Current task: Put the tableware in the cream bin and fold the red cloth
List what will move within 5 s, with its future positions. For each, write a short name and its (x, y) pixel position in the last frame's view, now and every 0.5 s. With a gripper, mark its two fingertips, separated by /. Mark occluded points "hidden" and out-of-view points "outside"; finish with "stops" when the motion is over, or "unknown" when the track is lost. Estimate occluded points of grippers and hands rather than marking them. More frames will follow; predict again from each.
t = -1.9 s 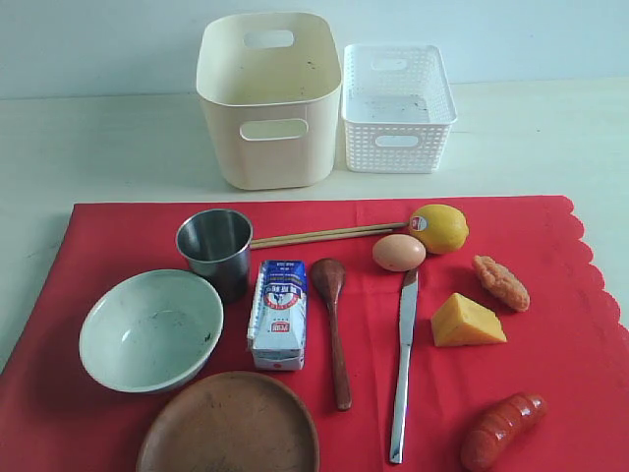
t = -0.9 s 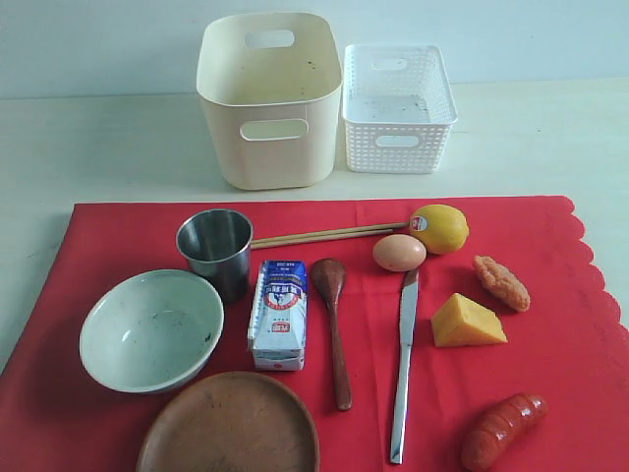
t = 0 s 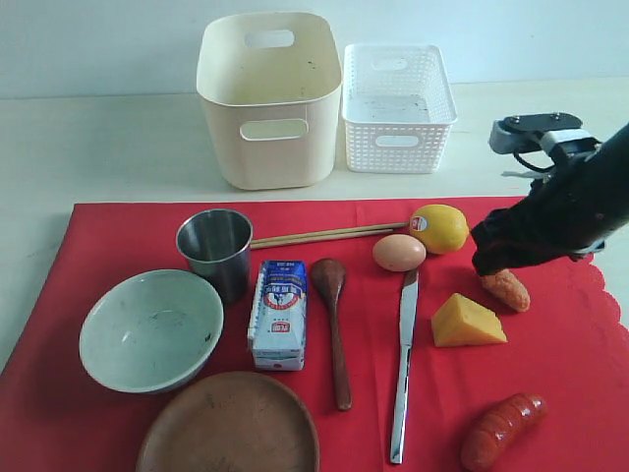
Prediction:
fried chicken piece: (502, 283) (507, 268) (507, 184) (481, 122) (441, 104) (401, 87) (381, 127) stops
robot's right gripper: (477, 267)/(528, 258) (479, 284)/(510, 275) (470, 176)/(506, 174) (463, 76)/(498, 85) (389, 57)/(418, 63) (378, 74)/(408, 76) (363, 64)/(419, 69) (388, 4)/(392, 4) (346, 118)/(347, 118) (391, 219)/(392, 219) (445, 255)/(457, 252)

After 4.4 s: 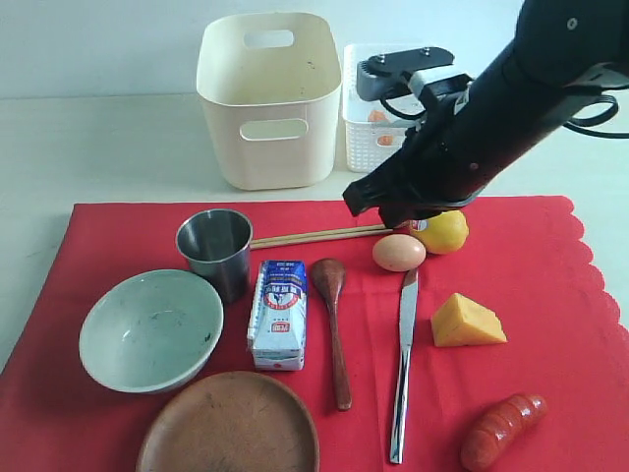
brown egg: (399, 253) (399, 253) (399, 253) (399, 253) (398, 254) (396, 253) (391, 217) (397, 104) (405, 79) (394, 116) (399, 133)
robot's right gripper: (385, 218)/(386, 218) (436, 247)/(438, 246) (437, 273)/(503, 255) (392, 264)/(449, 238) (361, 255)/(406, 223) (374, 269)/(405, 245) (362, 229)/(397, 209) (358, 85)/(400, 72) (379, 61)/(418, 58) (378, 90)/(414, 92) (384, 42)/(431, 43)

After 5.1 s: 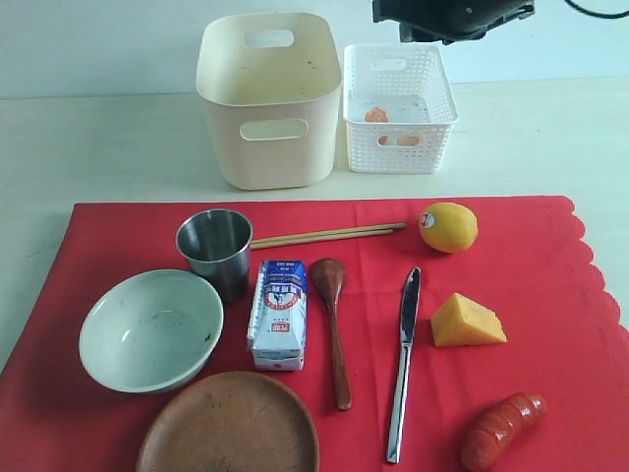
red sausage: (502, 430) (502, 430) (502, 430) (502, 430) (502, 430) (502, 430) (506, 430) (512, 436) (500, 408) (485, 371) (455, 253)
robot's right gripper: (402, 34)/(432, 33) (480, 46)/(480, 46) (532, 302)/(532, 302) (510, 454)/(529, 380) (489, 453)/(505, 372) (494, 457)/(505, 405) (496, 441)/(509, 361) (531, 460)/(529, 376) (532, 434)/(530, 394) (526, 408)/(528, 368) (482, 273)/(505, 241)

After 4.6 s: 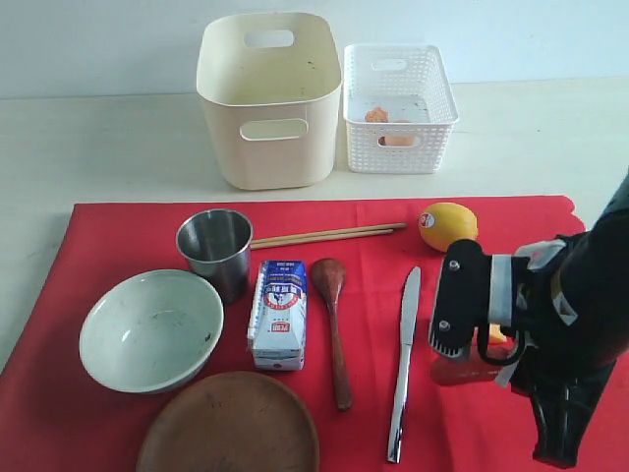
red sausage: (482, 364) (449, 225) (416, 87) (397, 55) (390, 88) hidden hidden hidden hidden hidden hidden
yellow cheese wedge: (466, 323) (466, 323) (466, 323) (466, 323) (466, 323) (466, 323) (466, 323) (466, 323) (466, 323) (466, 323) (459, 244)
robot's right gripper: (524, 394)/(528, 354) (465, 217)/(493, 190) (414, 82)/(442, 71) (390, 89)/(416, 83) (381, 95)/(425, 83) (457, 63)/(485, 53) (492, 30)/(493, 30) (503, 229)/(506, 228) (444, 332)/(467, 255) (470, 371)/(472, 294) (472, 314)/(477, 272)

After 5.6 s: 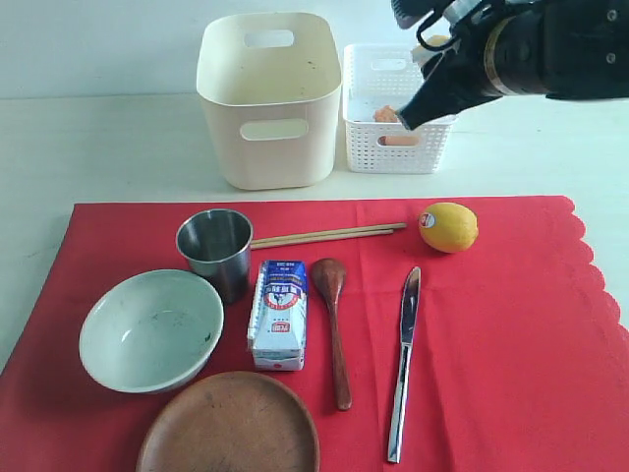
brown egg: (401, 136) (409, 131) (417, 127) (418, 125) (416, 124) (419, 121) hidden hidden hidden hidden (420, 121)
yellow cheese wedge: (441, 55) (422, 85) (403, 116) (396, 132) (398, 140) stops
yellow lemon: (448, 227) (448, 227) (448, 227) (448, 227) (448, 227) (448, 227) (448, 227) (449, 227) (451, 227) (469, 166) (421, 51)
robot's right gripper: (425, 82)/(459, 56) (383, 92)/(413, 81) (379, 100)/(418, 91) (393, 35)/(455, 23) outside (471, 94)/(472, 94) (423, 166)/(472, 156) (409, 218)/(472, 196) (422, 241)/(472, 221) (434, 188)/(488, 165) (383, 50)/(438, 27)

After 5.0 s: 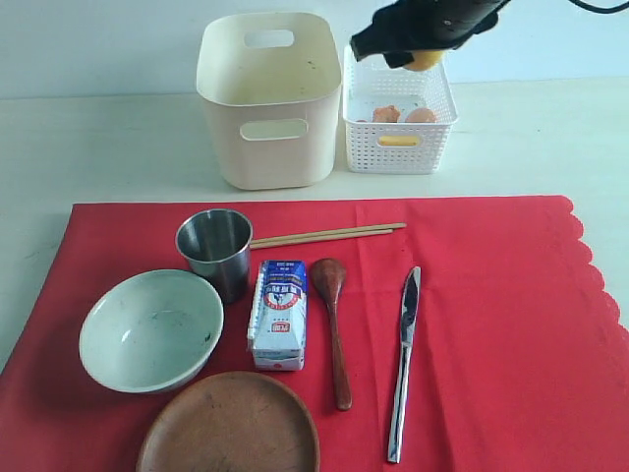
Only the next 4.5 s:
yellow lemon: (421, 51) (405, 66) (399, 72) (400, 82) (407, 94) (413, 96) (411, 98) hidden hidden hidden
blue and white milk carton: (278, 315) (278, 315) (278, 315) (278, 315) (278, 315) (278, 315) (278, 315) (278, 315) (278, 315) (288, 303)
robot's right gripper: (383, 50)/(438, 27) (378, 64)/(427, 64) (374, 64)/(421, 68) (367, 60)/(427, 65) (427, 19)/(456, 16) outside (351, 116)/(351, 116) (271, 262)/(298, 255) (223, 316)/(312, 286) (253, 323)/(301, 303)

